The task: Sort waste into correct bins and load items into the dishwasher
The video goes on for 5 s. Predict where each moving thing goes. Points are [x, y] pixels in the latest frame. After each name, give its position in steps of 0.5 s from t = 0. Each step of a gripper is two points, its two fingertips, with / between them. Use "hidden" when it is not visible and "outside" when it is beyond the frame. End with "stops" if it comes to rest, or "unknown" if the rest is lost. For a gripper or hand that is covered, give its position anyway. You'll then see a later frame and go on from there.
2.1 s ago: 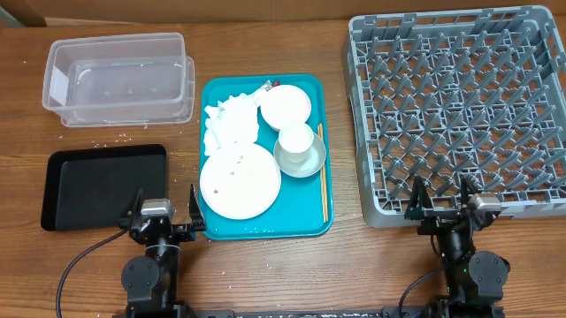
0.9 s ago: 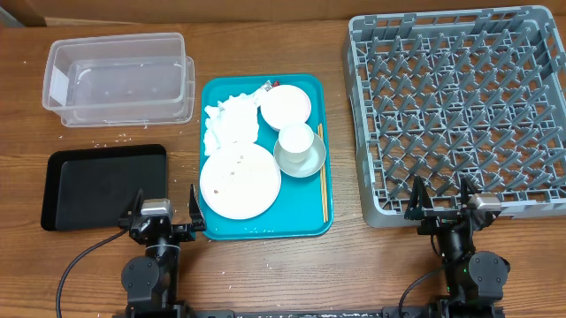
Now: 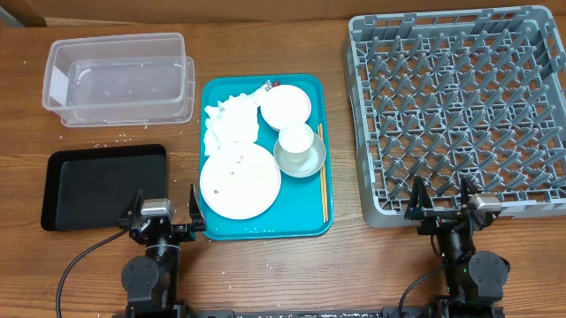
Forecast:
robot's left gripper: [142, 189]/[190, 185] [142, 189]/[190, 185] [142, 189]/[190, 185] [142, 189]/[190, 185] [149, 185]/[197, 184] [135, 167]/[193, 181] [143, 56]/[203, 83] [157, 16]/[211, 27] [189, 64]/[236, 72] [212, 93]/[248, 99] [223, 115]/[250, 120]

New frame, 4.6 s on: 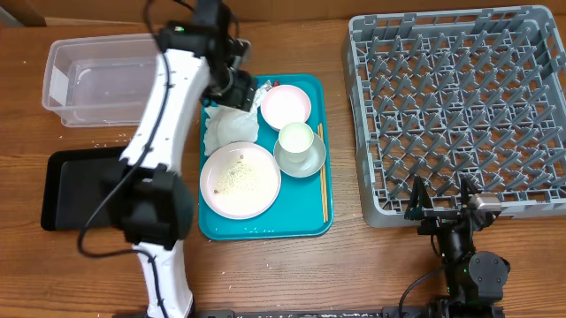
crumpled white napkin: [230, 123] [230, 123] [230, 123] [230, 123] [226, 123] [204, 97] [154, 58] [129, 61] [140, 77] [149, 89] [149, 89]
robot's left gripper: [219, 99]/[252, 106] [221, 115]/[248, 121] [221, 117]/[243, 122] [231, 118]/[232, 119] [226, 123]/[226, 123] [214, 88]/[214, 88] [115, 26]/[116, 26] [112, 62]/[125, 45] [147, 49]/[166, 32] [214, 93]/[239, 94] [216, 115]/[237, 118]

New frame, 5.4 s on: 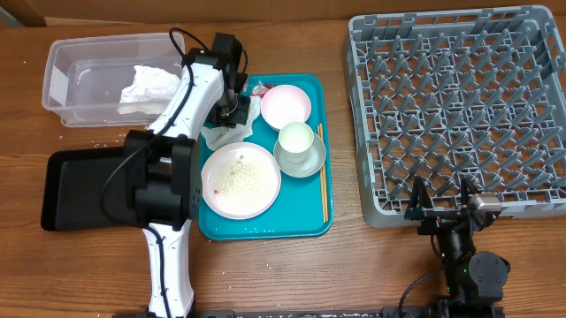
crumpled white napkin: [231, 123] [230, 91] [191, 11] [151, 78] stops
red snack wrapper: [249, 102] [249, 102] [249, 102] [249, 102] [249, 102] [249, 102] [249, 101] [235, 34] hidden [111, 93] [111, 93]
robot's left gripper: [232, 126]/[232, 126] [223, 83]/[223, 83] [161, 23]/[161, 23] [122, 57]/[136, 47] [208, 64]/[227, 62] [228, 103]/[250, 110] [237, 112]/[243, 114] [221, 64]/[221, 64] [128, 58]/[128, 58] [111, 88]/[122, 48] [24, 86]/[43, 32]

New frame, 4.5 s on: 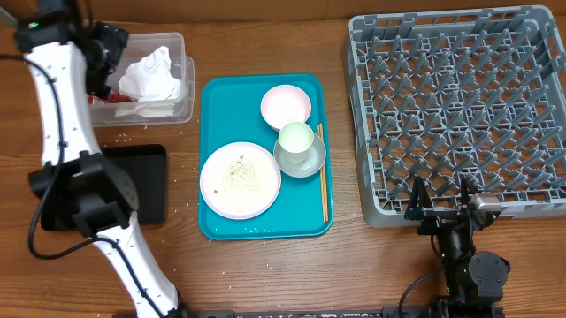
robot's left gripper: [111, 88]/[122, 48] [24, 86]/[43, 32] [13, 112]/[36, 58] stops
robot's right gripper: [418, 177]/[462, 178] [418, 177]/[462, 178] [410, 178]/[450, 173] [408, 180]/[444, 178] stops

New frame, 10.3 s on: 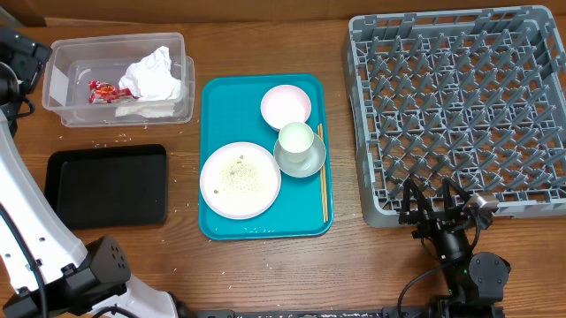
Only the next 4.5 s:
robot's right gripper: [408, 180]/[444, 178] [409, 180]/[445, 178] [411, 190]/[409, 180] [485, 146]/[488, 128] [342, 12]/[383, 12] [248, 111]/[286, 90] [236, 118]/[266, 99] [248, 119]/[272, 104] [256, 127]/[274, 116] [265, 122]/[268, 120]

